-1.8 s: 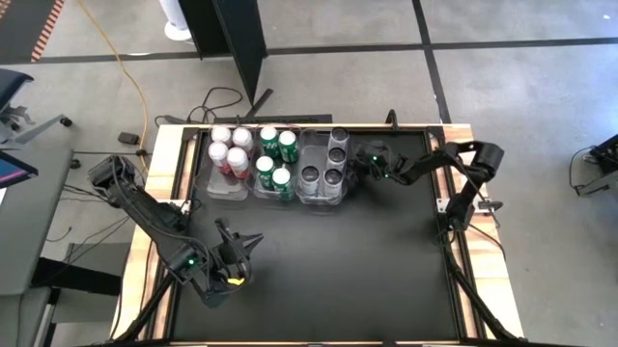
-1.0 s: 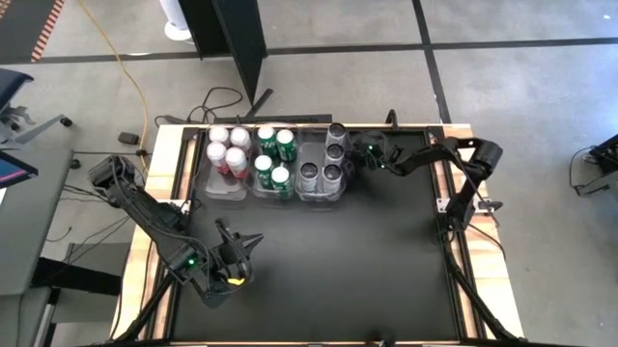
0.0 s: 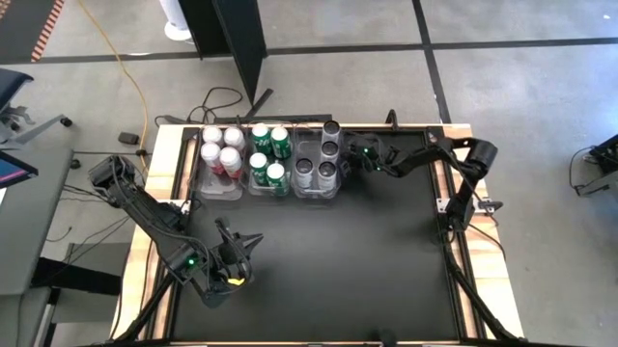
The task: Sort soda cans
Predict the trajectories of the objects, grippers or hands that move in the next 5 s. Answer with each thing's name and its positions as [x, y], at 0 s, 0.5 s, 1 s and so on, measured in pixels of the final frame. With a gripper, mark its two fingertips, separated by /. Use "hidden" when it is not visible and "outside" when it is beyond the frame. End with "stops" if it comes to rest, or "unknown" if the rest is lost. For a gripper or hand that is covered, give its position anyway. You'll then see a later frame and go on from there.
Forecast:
left gripper: [263, 235]/[217, 221] [263, 227]/[215, 211] [258, 220]/[212, 198] [248, 215]/[206, 188] [246, 209]/[212, 190] [245, 194]/[217, 184] [242, 177]/[221, 174] [244, 170]/[223, 169] stops
right gripper: [340, 173]/[341, 163] [348, 176]/[349, 168] [346, 176]/[348, 173] [340, 196]/[342, 194] [340, 200]/[342, 198] stops

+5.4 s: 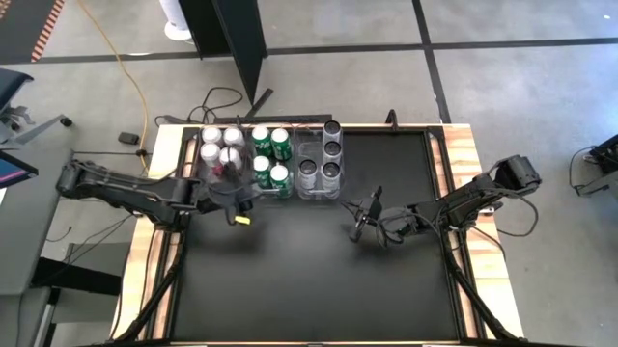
left gripper: [238, 166]/[218, 167] [229, 171]/[212, 171] [220, 176]/[207, 174] [224, 179]/[213, 178] [228, 182]/[219, 182] [232, 185]/[225, 185] [240, 179]/[225, 181] [254, 202]/[227, 187] [255, 219]/[225, 203] [234, 228]/[232, 227] [234, 238]/[233, 237]
right gripper: [340, 203]/[341, 201] [340, 204]/[341, 202] [340, 204]/[341, 202] [341, 201]/[342, 199] [342, 197]/[344, 195] [344, 194]/[346, 192] [344, 194]/[346, 192] [343, 204]/[344, 202] [347, 239]/[347, 238] [379, 232]/[379, 231] [388, 230]/[389, 228]

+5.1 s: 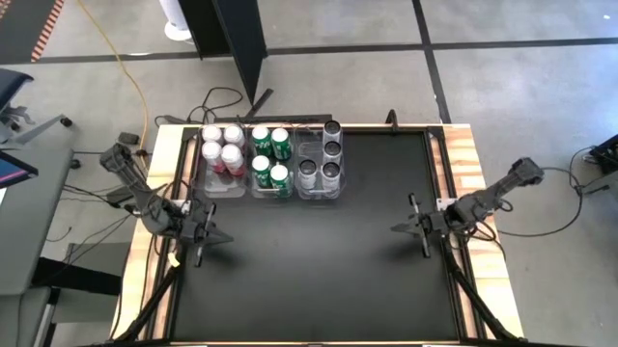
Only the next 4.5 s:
left gripper: [234, 240]/[233, 239] [240, 227]/[239, 225] [243, 220]/[242, 218] stops
right gripper: [390, 229]/[391, 227] [387, 218]/[387, 216] [384, 203]/[384, 202] stops

